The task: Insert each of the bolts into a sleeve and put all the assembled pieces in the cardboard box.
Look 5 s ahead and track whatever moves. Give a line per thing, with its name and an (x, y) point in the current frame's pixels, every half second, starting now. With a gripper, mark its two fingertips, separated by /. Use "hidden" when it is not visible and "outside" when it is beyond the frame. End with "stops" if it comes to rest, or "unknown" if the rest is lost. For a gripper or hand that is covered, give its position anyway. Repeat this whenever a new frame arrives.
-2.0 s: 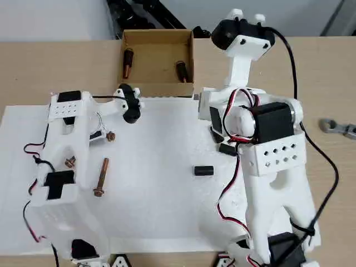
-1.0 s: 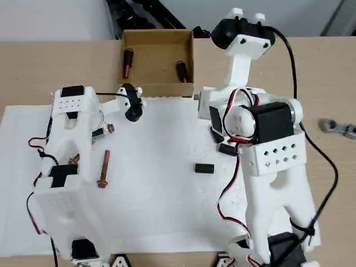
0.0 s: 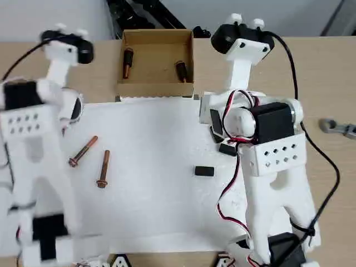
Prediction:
black cylindrical sleeve: (217, 134) hidden (217, 134) (217, 134) (217, 134) (217, 134) (217, 134) (217, 133) hidden (211, 88) (217, 113)
left gripper: (60, 114)/(66, 116) (35, 135)/(44, 136) (31, 149)/(40, 151) (33, 151)/(42, 153) (33, 151)/(42, 153) (33, 151)/(42, 153) (33, 150)/(42, 152) (33, 147)/(43, 150) (23, 133)/(33, 135) (24, 121)/(34, 123) (50, 108)/(63, 108)
right gripper: (202, 98)/(212, 97) (200, 120)/(214, 118) (201, 127)/(220, 124) (201, 129)/(220, 126) (203, 131)/(223, 128) (206, 133)/(224, 130) (207, 135)/(223, 132) (210, 133)/(222, 130) (208, 118)/(219, 115) (203, 99)/(217, 96) (208, 117)/(223, 114)

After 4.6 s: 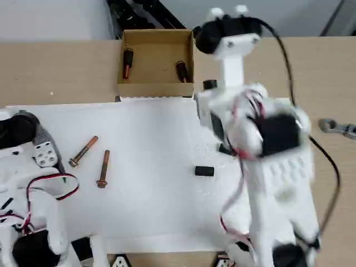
copper flange bolt: hidden hidden (100, 94) (127, 74) (170, 78) (183, 85) (181, 87) (181, 89) (189, 97) (189, 99) (189, 106)
black cylindrical sleeve: (211, 88) (218, 119) (204, 137) (189, 135) (188, 133) (189, 132) (189, 132) (189, 132) hidden hidden hidden
left gripper: (24, 118)/(35, 121) (56, 105)/(69, 105) (93, 93)/(108, 91) (121, 75)/(137, 74) (164, 79)/(179, 79) (178, 84)/(193, 85) (176, 85)/(191, 87) (176, 88)/(191, 89) (183, 95)/(197, 96) (184, 97)/(198, 98) (183, 106)/(197, 107)
right gripper: (202, 96)/(216, 92) (210, 123)/(225, 120) (196, 139)/(210, 134) (181, 136)/(196, 130) stops

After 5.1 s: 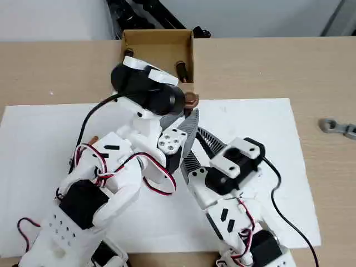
copper flange bolt: (189, 108) (188, 108) (187, 108) (183, 98) (176, 65) (172, 58) (171, 62) (173, 67) (174, 71) stops
black cylindrical sleeve: hidden hidden hidden (183, 103) (177, 69) (173, 60) (172, 62) (173, 66) (174, 69) stops
left gripper: (183, 108)/(197, 109) (156, 104)/(169, 104) (129, 99)/(141, 100) (99, 99)/(111, 99) (75, 112)/(87, 112) (71, 116)/(81, 117) (71, 122)/(82, 123) (72, 132)/(83, 133) (80, 147)/(93, 147) (89, 164)/(103, 165) (93, 169)/(106, 171)
right gripper: (181, 137)/(197, 127) (180, 128)/(196, 120) (179, 119)/(195, 113) (174, 102)/(191, 97) (170, 68)/(183, 65) (168, 60)/(179, 57) (165, 63)/(178, 60) (165, 66)/(181, 63) (178, 72)/(193, 70) (197, 92)/(208, 89) (206, 111)/(214, 109)

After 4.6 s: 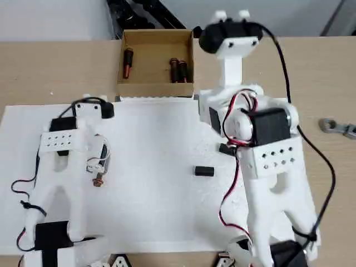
copper flange bolt: (102, 168) (102, 168) (102, 168) (102, 168) (111, 151) (117, 149) (121, 152) (123, 155) stops
left gripper: (91, 167)/(105, 168) (93, 169)/(107, 171) (95, 170)/(106, 172) (97, 170)/(105, 172) (103, 152)/(109, 157) (110, 147)/(113, 155) (111, 147)/(116, 161) (112, 144)/(117, 164) (120, 138)/(108, 153) (126, 136)/(107, 150) (129, 142)/(113, 158)
right gripper: (200, 96)/(211, 93) (208, 115)/(215, 112) (210, 120)/(216, 118) (211, 122)/(216, 120) (211, 122)/(216, 120) (211, 124)/(216, 122) stops

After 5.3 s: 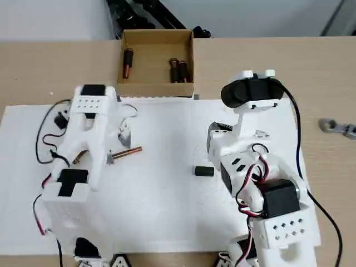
copper flange bolt: (123, 154) (122, 153) (121, 152) (117, 125) (111, 80) (99, 86) (85, 105) (77, 116) stops
left gripper: (129, 148)/(113, 164) (127, 150)/(115, 160) (125, 152)/(117, 157) (118, 127)/(116, 129) (107, 84)/(114, 86) (94, 91)/(104, 92) (81, 110)/(93, 111) (73, 121)/(86, 122) stops
right gripper: (211, 125)/(216, 122) (211, 126)/(216, 123) (211, 126)/(216, 124) (210, 129)/(215, 126) (208, 132)/(214, 130) (208, 136)/(214, 131) (209, 140)/(215, 132) (211, 153)/(217, 139) (223, 153)/(230, 137) (225, 155)/(231, 140) (224, 155)/(230, 141)

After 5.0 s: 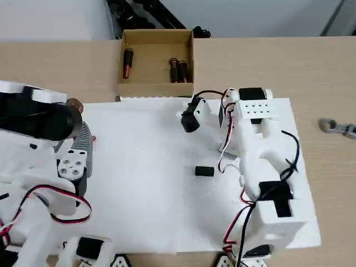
copper flange bolt: (76, 116) hidden hidden hidden hidden hidden hidden (146, 90) (163, 94) (173, 98) (172, 99)
black cylindrical sleeve: (228, 150) (226, 151) (224, 143) (219, 98) (243, 103) (217, 120) (182, 132) (161, 139) hidden hidden hidden
left gripper: (72, 121)/(85, 122) (67, 117)/(80, 117) (67, 115)/(80, 116) (67, 115)/(80, 116) (67, 115)/(80, 116) (65, 110)/(78, 111) (108, 98)/(123, 100) (141, 93)/(156, 94) (158, 96)/(173, 98) (168, 99)/(182, 100) (167, 101)/(181, 102)
right gripper: (224, 155)/(230, 141) (221, 155)/(226, 145) (222, 147)/(227, 139) (218, 108)/(226, 99) (233, 112)/(249, 110) (209, 129)/(224, 124) (176, 139)/(189, 132) (159, 145)/(171, 136) (165, 141)/(177, 133) (169, 139)/(181, 130) (169, 138)/(181, 129)

